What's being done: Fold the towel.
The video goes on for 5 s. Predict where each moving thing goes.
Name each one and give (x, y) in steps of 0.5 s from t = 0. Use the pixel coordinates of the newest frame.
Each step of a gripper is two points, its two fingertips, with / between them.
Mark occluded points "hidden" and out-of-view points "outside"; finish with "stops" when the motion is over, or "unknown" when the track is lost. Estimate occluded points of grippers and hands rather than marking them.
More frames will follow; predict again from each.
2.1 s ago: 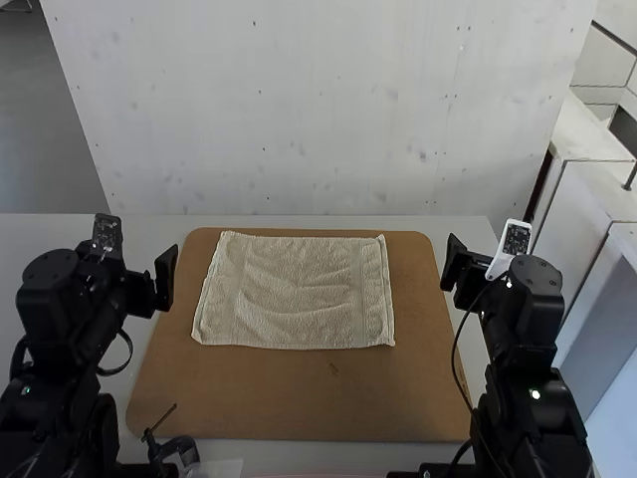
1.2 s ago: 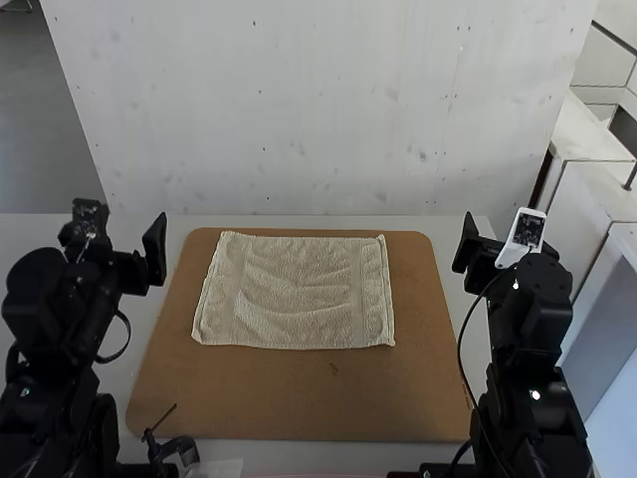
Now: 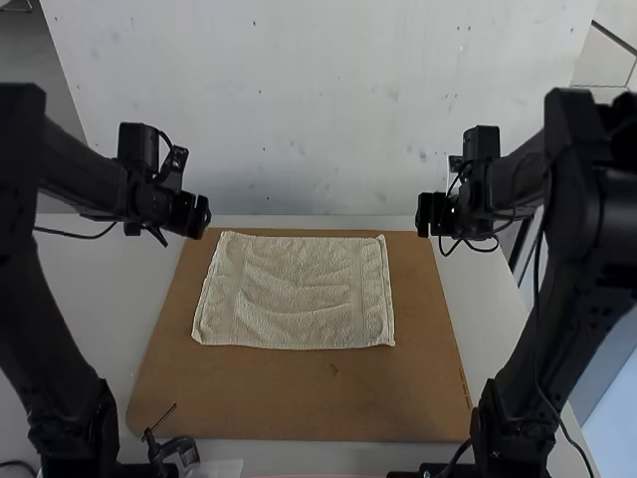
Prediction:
left gripper: (209, 218)/(205, 210) (217, 228)/(214, 220) (214, 227)/(211, 219) (212, 227)/(209, 219) (212, 227)/(210, 219) (211, 229)/(209, 221) (210, 233)/(208, 225) (213, 232)/(211, 224) (229, 232)/(227, 224) (234, 242)/(231, 233) (234, 239)/(231, 232)
right gripper: (420, 231)/(434, 224) (392, 232)/(408, 229) (382, 239)/(401, 235) (376, 244)/(396, 239) (373, 246)/(390, 240) (370, 245)/(384, 239) (377, 243)/(383, 239) stops

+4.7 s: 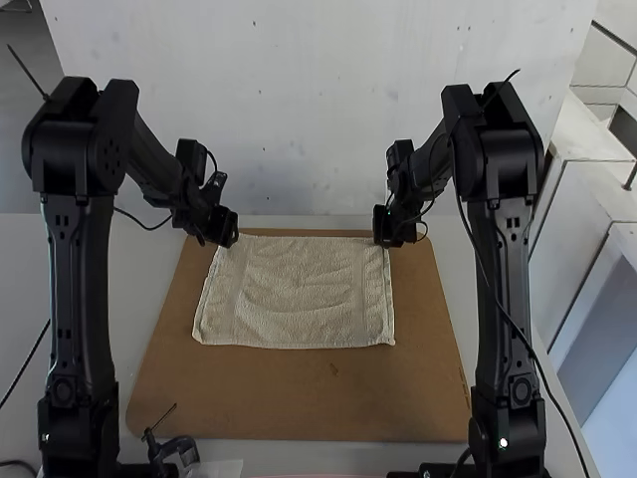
beige towel: (298, 289) (298, 289) (298, 289) (298, 289) (298, 289) (298, 286) (297, 280) (296, 281) (295, 285) (296, 295) (295, 304)
left gripper: (236, 240)/(232, 232) (233, 239)/(230, 232) (231, 238)/(228, 233) (229, 237)/(227, 233) (229, 236)/(227, 232) (226, 228)/(224, 224) (219, 222)/(217, 218) (212, 222)/(210, 218) (205, 229)/(203, 225) (203, 249)/(201, 245) (203, 262)/(201, 258)
right gripper: (379, 243)/(384, 240) (379, 243)/(384, 240) (379, 243)/(384, 240) (379, 244)/(384, 241) (379, 245)/(384, 242) (379, 233)/(384, 230) (382, 223)/(387, 220) (386, 228)/(391, 225) (391, 240)/(396, 237) (400, 261)/(404, 258) (399, 291)/(403, 288)

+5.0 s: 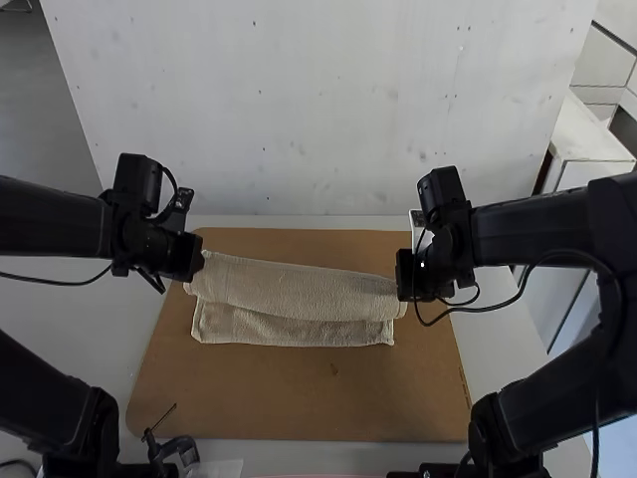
left gripper: (203, 262)/(201, 258) (207, 282)/(205, 278) (208, 290)/(206, 285) (209, 290)/(207, 284) (210, 290)/(208, 282) (212, 289)/(210, 279) (213, 278)/(211, 268) (213, 269)/(210, 259) stops
right gripper: (399, 291)/(403, 288) (396, 300)/(400, 297) (393, 303)/(399, 300) (391, 301)/(398, 299) (389, 299)/(397, 297) (388, 299)/(398, 297) (390, 306)/(403, 303) (389, 312)/(405, 309) (381, 312)/(400, 312) stops

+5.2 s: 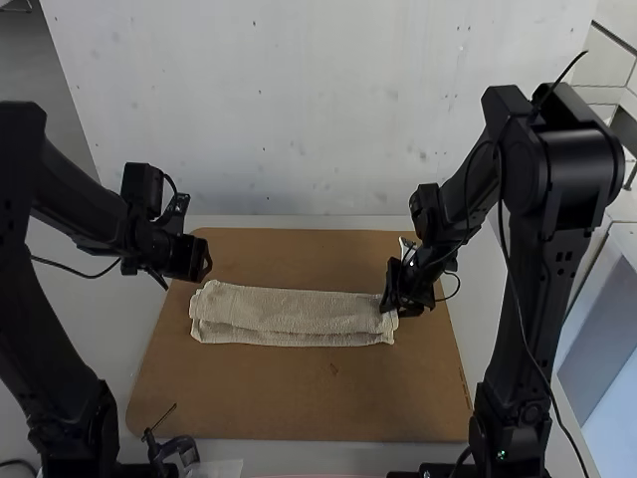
beige towel: (294, 316) (292, 315) (295, 315) (325, 310) (366, 305) (404, 295) (427, 289) (424, 285) (413, 282) (398, 283) (390, 284)
right gripper: (381, 312)/(395, 313) (376, 310)/(383, 309) (382, 311)/(388, 310) (411, 307)/(417, 306) (452, 302)/(458, 301) (486, 288)/(492, 288) (503, 276)/(508, 276) (486, 251)/(491, 251) (436, 230)/(441, 230) (390, 248)/(395, 247) (364, 265)/(370, 264)

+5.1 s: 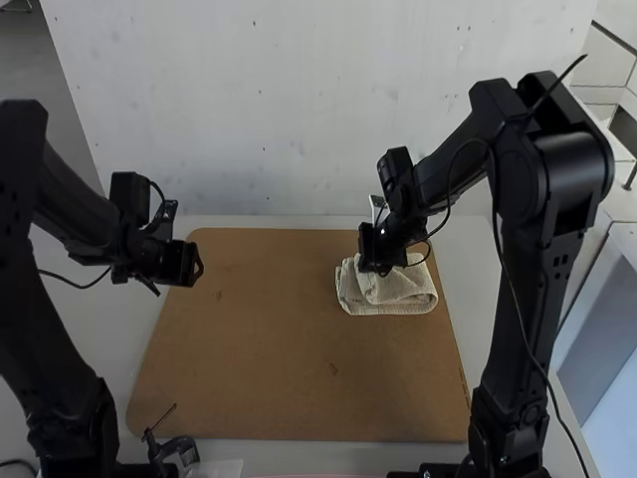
right gripper: (359, 269)/(365, 268) (350, 266)/(362, 268) (341, 263)/(363, 267) (326, 248)/(354, 255) (363, 231)/(374, 230) (351, 260)/(361, 259) (339, 289)/(347, 288) (349, 268)/(357, 267) (359, 247)/(367, 246) (363, 251)/(371, 250) (363, 255)/(371, 254)

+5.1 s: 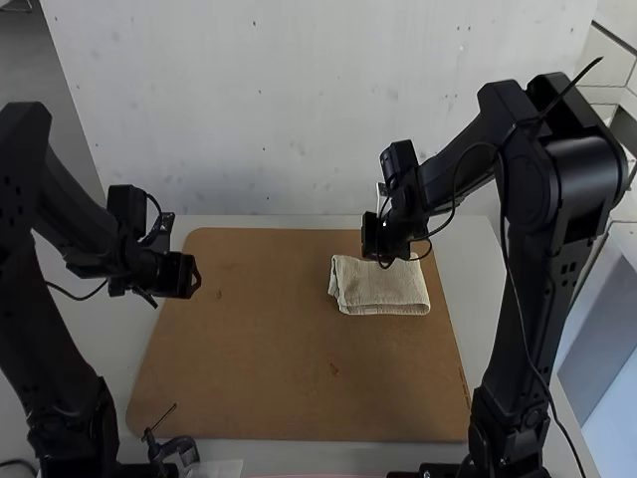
left gripper: (200, 285)/(197, 274) (198, 283)/(195, 272) (196, 281)/(193, 270) (195, 271)/(189, 261) (194, 257)/(185, 247) (193, 242)/(180, 233) (192, 234)/(162, 224) (185, 229)/(144, 214) (179, 222)/(132, 204) (176, 221)/(126, 203) (179, 231)/(127, 215)
right gripper: (363, 256)/(371, 255) (350, 263)/(358, 262) (344, 266)/(352, 265) (362, 239)/(372, 240) (394, 192)/(409, 194) (427, 145)/(445, 148) (449, 176)/(485, 186) (446, 204)/(496, 217) (444, 221)/(499, 232) (444, 232)/(500, 240) (441, 237)/(500, 244)

